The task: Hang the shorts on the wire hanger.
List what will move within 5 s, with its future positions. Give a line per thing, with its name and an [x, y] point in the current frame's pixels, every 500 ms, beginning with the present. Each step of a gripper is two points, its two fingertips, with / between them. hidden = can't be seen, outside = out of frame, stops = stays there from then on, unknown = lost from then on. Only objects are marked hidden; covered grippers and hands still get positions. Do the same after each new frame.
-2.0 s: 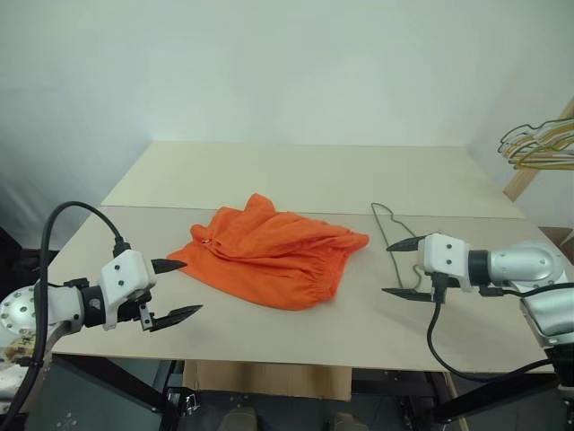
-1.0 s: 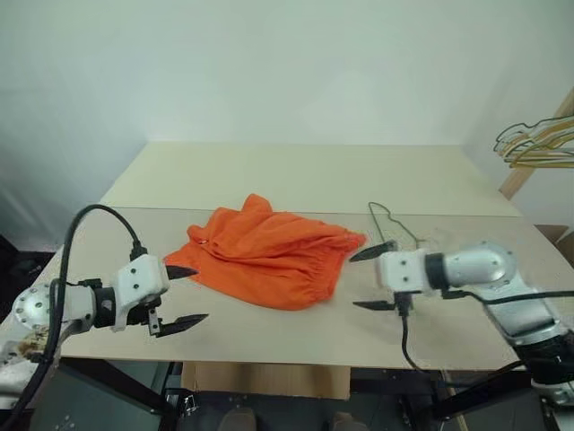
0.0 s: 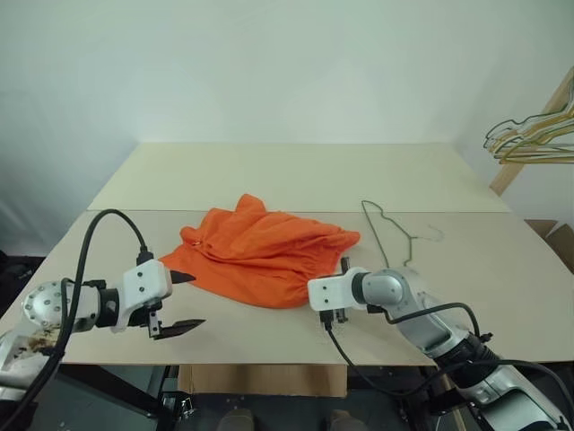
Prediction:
orange shorts: [263, 253] [277, 264] [280, 266] [280, 265] [283, 261] [269, 272] [285, 129] [285, 134] [277, 248] [277, 264] [274, 273]
green wire hanger: [394, 239] [396, 240] [394, 239] [397, 242] [396, 242] [387, 241] [395, 241] [389, 238] [378, 235] stops
left gripper: [196, 278]/[206, 321] [173, 272]/[180, 312] [192, 267]/[195, 302] [199, 260]/[203, 291] [203, 276]/[204, 279] [180, 307]/[181, 311] [173, 100]/[176, 104] [182, 120]/[184, 124] [200, 290]/[200, 294] [198, 328]/[198, 333] [193, 327]/[191, 350]
right gripper: [316, 279]/[317, 296] [343, 288]/[345, 291] [343, 289]/[345, 292] [342, 287]/[343, 290] [342, 287]/[343, 290] [344, 287]/[345, 295] [397, 106]/[394, 112] [388, 127]/[384, 133] [353, 264]/[352, 270] [361, 280]/[362, 287] [368, 279]/[375, 299]

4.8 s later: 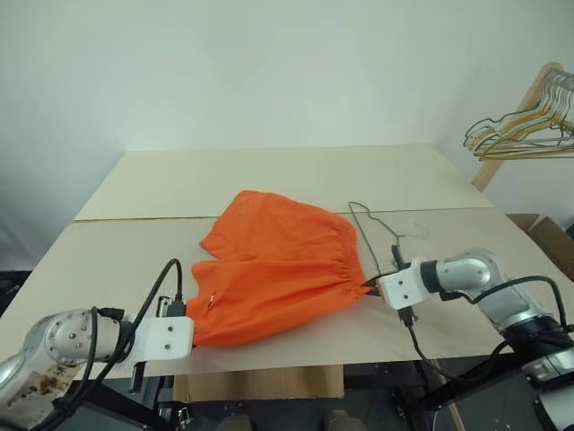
orange shorts: [275, 268] [272, 279] stops
green wire hanger: [381, 238] [380, 238] [380, 236] [380, 235] [378, 238] [388, 210] [351, 171] [276, 141] [276, 156] [272, 161] [267, 167]
left gripper: [196, 339]/[196, 345] [188, 309]/[183, 357] [202, 266]/[207, 314] [214, 233]/[227, 280] [214, 236]/[227, 284] [221, 230]/[236, 275] [231, 197]/[248, 228] [239, 151]/[257, 158] [243, 148]/[249, 150] [245, 149]/[249, 150] [235, 152]/[238, 154]
right gripper: [361, 285]/[364, 292] [379, 270]/[392, 310] [375, 251]/[374, 279] [371, 237]/[360, 256] [370, 251]/[365, 261] [376, 239]/[373, 244] [347, 217]/[344, 221] [292, 201]/[290, 204] [295, 207]/[292, 209] [312, 197]/[291, 218] [326, 224]/[314, 247]

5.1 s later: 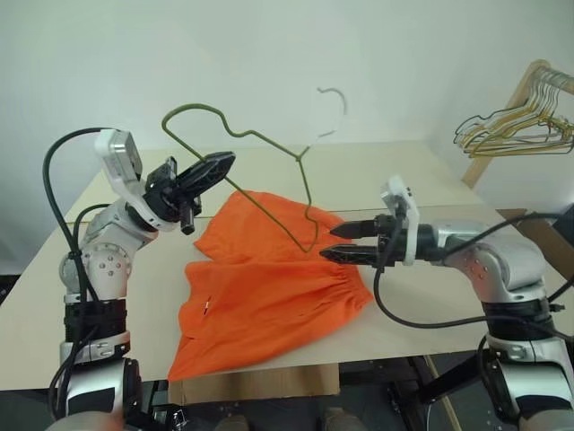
green wire hanger: [266, 168] [280, 166] [283, 168] [285, 170] [313, 156] [406, 238] [423, 283] [413, 282] [402, 282] [395, 278] [392, 267]
left gripper: [232, 153]/[235, 155] [238, 147]/[241, 151] [240, 149]/[243, 152] [237, 159]/[241, 165] [242, 211]/[252, 229] [258, 252]/[259, 295] [265, 264]/[261, 309] [267, 264]/[263, 310] [268, 265]/[264, 310] [269, 266]/[265, 311] [266, 270]/[265, 316]
right gripper: [329, 232]/[319, 253] [322, 244]/[319, 258] [319, 248]/[318, 258] [319, 252]/[318, 255] [332, 240]/[331, 243] [425, 291]/[424, 294] [448, 333]/[448, 337] [439, 334]/[439, 337] [430, 335]/[430, 338] [425, 331]/[425, 334] [419, 316]/[419, 319]

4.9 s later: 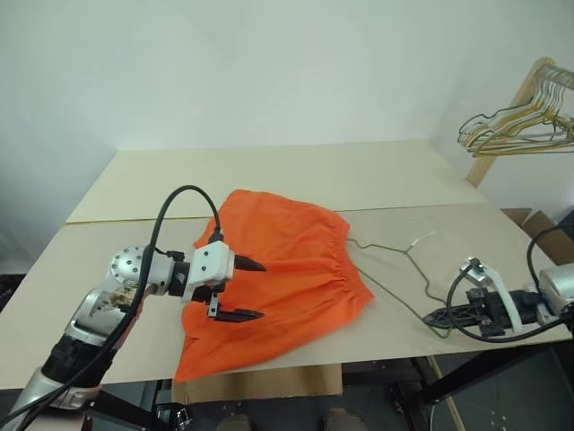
orange shorts: [272, 280] [275, 279] [278, 279] [280, 277] [283, 268] [271, 276] [264, 279] [261, 281] [259, 283] [256, 286] [254, 287]
green wire hanger: [395, 268] [382, 261] [368, 253] [361, 235] [355, 214] [333, 223] [317, 231] [309, 235] [305, 234] [301, 230] [298, 227]
left gripper: [266, 269]/[265, 315] [266, 272]/[265, 317] [265, 275]/[265, 319] [265, 276]/[265, 321] [265, 265]/[267, 308] [257, 182]/[263, 221] [262, 174]/[263, 210] [271, 202]/[268, 230] [272, 215]/[269, 233] [270, 221]/[269, 230] [266, 224]/[267, 228]
right gripper: [422, 318]/[422, 321] [407, 309]/[407, 312] [392, 299]/[392, 302] [379, 281]/[379, 284] [379, 264]/[379, 267] [368, 267]/[368, 271] [359, 270]/[359, 273] [354, 271]/[354, 274] [353, 268]/[353, 272] [351, 262]/[351, 266] [355, 255]/[354, 262]

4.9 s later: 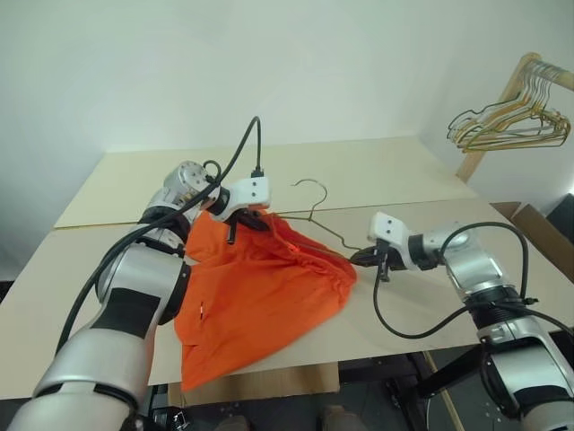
orange shorts: [255, 287] [249, 285] [245, 283] [245, 283] [243, 281] [257, 282] [261, 281] [270, 277] [280, 271] [288, 264] [293, 262]
green wire hanger: [299, 229] [293, 218] [290, 211] [290, 211] [289, 208] [279, 212] [272, 212] [271, 214] [274, 212] [279, 206] [283, 208]
left gripper: [268, 225]/[269, 229] [260, 219]/[261, 222] [255, 214]/[256, 218] [255, 213]/[256, 217] [253, 212]/[254, 216] [244, 215]/[245, 218] [237, 213]/[238, 216] [232, 211]/[233, 214] [232, 208]/[233, 210] [238, 207]/[239, 210] [242, 213]/[243, 216]
right gripper: [350, 258]/[350, 262] [376, 246]/[369, 263] [373, 254]/[361, 272] [336, 275]/[327, 284] [326, 273]/[325, 276] [345, 257]/[344, 260] [350, 253]/[349, 257] [354, 239]/[354, 242] [354, 222]/[353, 226] [344, 209]/[343, 213] [339, 201]/[337, 208]

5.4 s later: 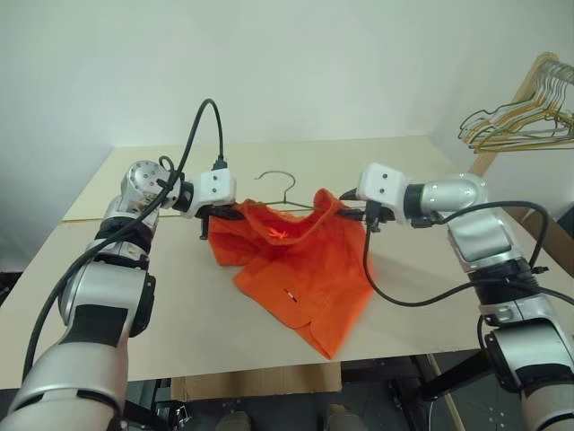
orange shorts: [297, 261] [302, 265] [303, 267] [306, 267] [322, 265] [355, 259] [403, 252] [446, 236] [489, 220] [507, 214] [507, 220]
green wire hanger: [284, 207] [291, 209] [294, 210] [300, 206] [326, 193] [377, 178] [460, 181] [506, 168] [551, 155] hidden hidden
left gripper: [243, 215]/[244, 218] [251, 214]/[251, 217] [252, 211]/[253, 217] [248, 192]/[253, 212] [226, 155]/[240, 192] [215, 121]/[235, 156] [235, 116]/[254, 154] [243, 131]/[259, 167] [251, 147]/[264, 181] [251, 156]/[264, 189] [253, 157]/[265, 189]
right gripper: [339, 198]/[335, 212] [340, 207]/[336, 224] [342, 210]/[336, 227] [345, 212]/[338, 222] [363, 216]/[362, 220] [408, 210]/[408, 214] [478, 218]/[478, 222] [503, 197]/[503, 201] [529, 177]/[528, 180] [567, 163]/[566, 166] outside

